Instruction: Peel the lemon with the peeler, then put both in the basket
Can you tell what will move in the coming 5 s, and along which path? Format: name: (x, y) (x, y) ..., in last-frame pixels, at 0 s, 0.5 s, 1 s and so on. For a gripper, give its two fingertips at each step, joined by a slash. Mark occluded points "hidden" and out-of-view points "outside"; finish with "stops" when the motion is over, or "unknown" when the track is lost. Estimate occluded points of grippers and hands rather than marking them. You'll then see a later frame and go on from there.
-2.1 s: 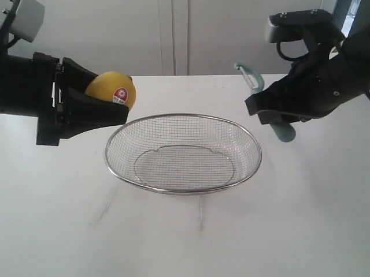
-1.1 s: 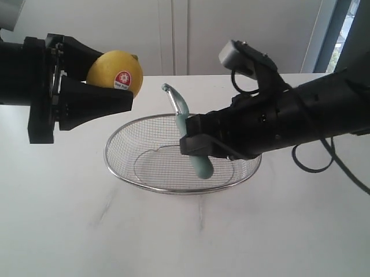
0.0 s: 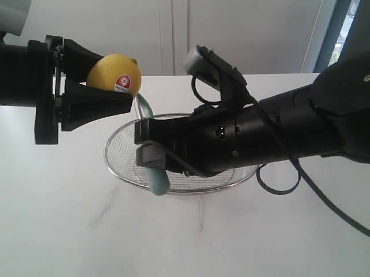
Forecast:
yellow lemon: (114, 78) (113, 78) (121, 81) (120, 86) (120, 87) stops
teal peeler: (151, 142) (151, 130) (151, 133) (149, 139) (151, 134) (154, 121) (158, 107) (162, 92) (173, 123) (183, 155) (158, 136)
robot's right gripper: (138, 158)/(154, 162) (138, 146)/(154, 151) (136, 148)/(153, 153) (134, 153)/(151, 158) (134, 146)/(151, 151) (141, 142)/(158, 146) (142, 138)/(159, 143) (148, 108)/(165, 114) (212, 114)/(230, 118) (170, 167)/(186, 172) (135, 148)/(151, 154)

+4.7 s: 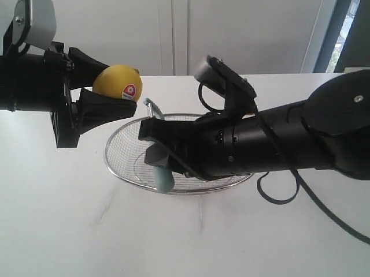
teal peeler: (159, 145) (157, 129) (154, 113) (179, 108) (221, 111) (213, 121) (160, 133) (153, 123) (157, 106) (187, 85) (260, 88)
robot's right gripper: (147, 157)/(163, 163) (135, 148)/(151, 154) (139, 129)/(155, 135) (144, 106)/(161, 114) (202, 78)/(220, 83) (190, 146)/(204, 151) (150, 141)/(161, 149) (142, 133)/(153, 142) (146, 115)/(158, 123) (170, 101)/(183, 107) (261, 97)/(278, 101)

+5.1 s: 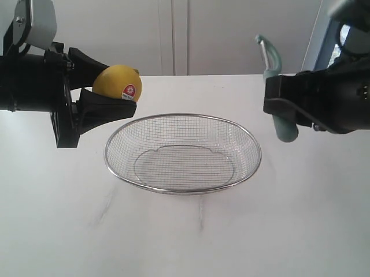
yellow lemon: (117, 87) (117, 87) (117, 87) (117, 87) (117, 86) (117, 85) (117, 85) (117, 86) (117, 86) (109, 89) (76, 95)
teal peeler: (277, 89) (229, 140) (169, 145) (154, 132) (152, 120) (154, 114) (156, 107) (181, 83) (223, 46) (278, 56) (290, 65)
robot's left gripper: (118, 80)/(131, 109) (118, 80)/(131, 109) (118, 80)/(131, 109) (118, 80)/(131, 109) (118, 80)/(131, 109) (118, 80)/(131, 109) (118, 79)/(131, 109) (118, 79)/(131, 109) (118, 79)/(131, 109) (117, 83)/(130, 111) (80, 65)/(101, 93)
robot's right gripper: (263, 106)/(280, 109) (220, 152)/(234, 155) (156, 167)/(172, 167) (140, 147)/(157, 147) (140, 138)/(157, 139) (143, 129)/(161, 130) (147, 118)/(164, 120) (148, 110)/(166, 112) (195, 53)/(215, 55) (317, 101)/(338, 97) (278, 77)/(299, 71)

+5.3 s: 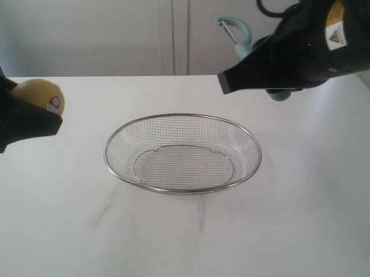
yellow lemon: (37, 100) (24, 116) (23, 114) (21, 115) (21, 115) (21, 115) (22, 114) (23, 112) (25, 106) (55, 88) (123, 78)
teal peeler: (254, 59) (223, 86) (206, 120) (205, 138) (207, 149) (199, 161) (193, 164) (188, 163) stops
robot's left gripper: (32, 83)/(60, 106) (18, 100)/(46, 121) (16, 96)/(45, 118) (15, 96)/(44, 119) (15, 96)/(44, 119) (15, 96)/(44, 119) (15, 96)/(44, 119) (16, 96)/(44, 118) (18, 92)/(47, 113) (27, 64)/(60, 79) (127, 66)/(153, 80)
robot's right gripper: (248, 78)/(267, 71) (225, 90)/(240, 84) (202, 132)/(214, 127) (204, 147)/(214, 141) (206, 161)/(216, 156) (203, 164)/(219, 156) (198, 142)/(221, 130) (227, 89)/(239, 82) (299, 81)/(299, 80) (337, 107)/(337, 107) (335, 103)/(335, 103)

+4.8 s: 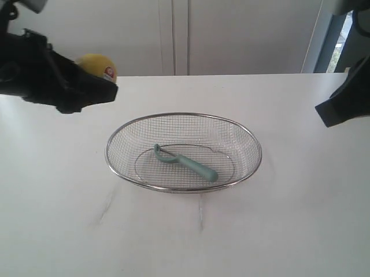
yellow lemon: (96, 72) (163, 89) (146, 144) (146, 157) (146, 159) (150, 162) (153, 162) stops
robot's left gripper: (86, 65)/(114, 80) (153, 87)/(176, 100) (138, 136)/(159, 150) (138, 151)/(159, 164) (138, 149)/(161, 164) (137, 142)/(164, 159) (140, 101)/(142, 102) (82, 63)/(84, 65) outside outside outside
robot's right gripper: (336, 105)/(336, 105) (339, 101)/(339, 101) (339, 101)/(339, 101) (339, 101)/(339, 101) (339, 101)/(339, 101) (338, 103)/(338, 103) (336, 104)/(336, 104) (347, 96)/(347, 96) outside outside outside

